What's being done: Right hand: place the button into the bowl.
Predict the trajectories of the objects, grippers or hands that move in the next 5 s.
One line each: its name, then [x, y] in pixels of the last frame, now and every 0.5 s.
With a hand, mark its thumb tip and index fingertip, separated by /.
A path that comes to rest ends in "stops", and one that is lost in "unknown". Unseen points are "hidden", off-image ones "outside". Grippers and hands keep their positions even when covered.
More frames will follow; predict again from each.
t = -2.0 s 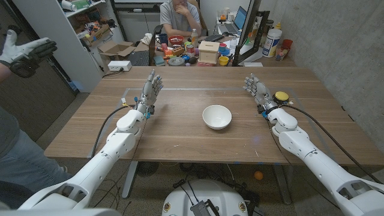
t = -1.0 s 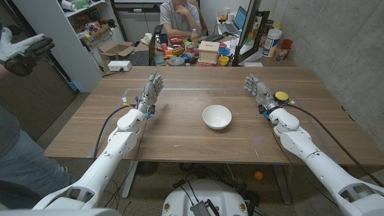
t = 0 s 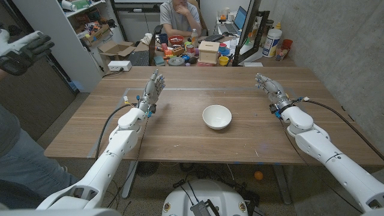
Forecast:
right robot hand: [256, 79]/[257, 74] [260, 79]/[260, 74] [263, 79]/[265, 74] [265, 79]/[270, 74] [268, 82]/[274, 74] [270, 86]/[275, 76] [271, 90]/[278, 79] [270, 93]/[278, 82] [270, 97]/[279, 86] [270, 99]/[279, 88] [271, 101]/[278, 90]
gloved human hand: [2, 30]/[41, 32] [5, 32]/[41, 32] [11, 38]/[45, 32] [17, 43]/[48, 33] [26, 46]/[55, 36] [33, 48]/[62, 39] [43, 52]/[69, 44] [50, 56]/[76, 50] [58, 59]/[82, 56] [62, 62]/[87, 59] [66, 65]/[89, 65]

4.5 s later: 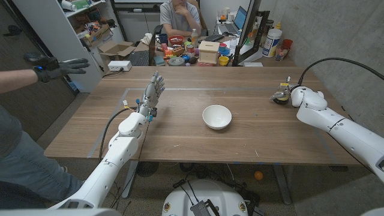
yellow and black button: [281, 98] [282, 99] [282, 100] [282, 101] [282, 100] [282, 95] [282, 91] [279, 89] [274, 88] [268, 86] [259, 85]
right robot hand: [270, 99]/[279, 88] [271, 101]/[278, 90] [272, 102]/[277, 92] [274, 102]/[276, 93] [273, 100]/[275, 92] [273, 95]/[275, 87] [272, 91]/[274, 82] [270, 89]/[271, 80] [265, 88]/[266, 79] [257, 86]/[259, 77] [249, 85]/[250, 76]
gloved human hand: [62, 62]/[87, 59] [66, 65]/[89, 65] [67, 66]/[89, 68] [63, 61]/[85, 64] [55, 54]/[77, 56] [45, 49]/[67, 51] [35, 43]/[58, 45] [23, 39]/[47, 42] [10, 34]/[34, 36] [1, 29]/[20, 31] outside

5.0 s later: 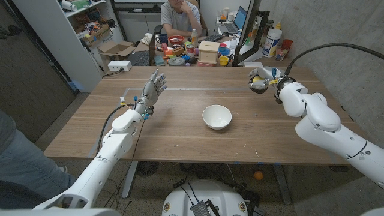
yellow and black button: [259, 85] [250, 85] [239, 86] [228, 90] [221, 95] [215, 101] [216, 106] [217, 111] [217, 115] [216, 117] [214, 118]
right robot hand: [249, 85]/[250, 76] [240, 86]/[240, 76] [230, 87]/[229, 77] [219, 91]/[218, 81] [212, 97]/[210, 87] [206, 102]/[204, 93] [207, 106]/[206, 98] [208, 111]/[207, 103] [208, 115]/[208, 107] [207, 117]/[207, 109] [204, 118]/[205, 108]

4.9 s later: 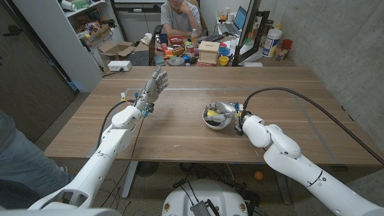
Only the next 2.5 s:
right robot hand: [205, 118]/[205, 109] [204, 116]/[205, 106] [203, 115]/[204, 103] [205, 107]/[207, 95] [207, 99]/[210, 88] [209, 95]/[212, 83]

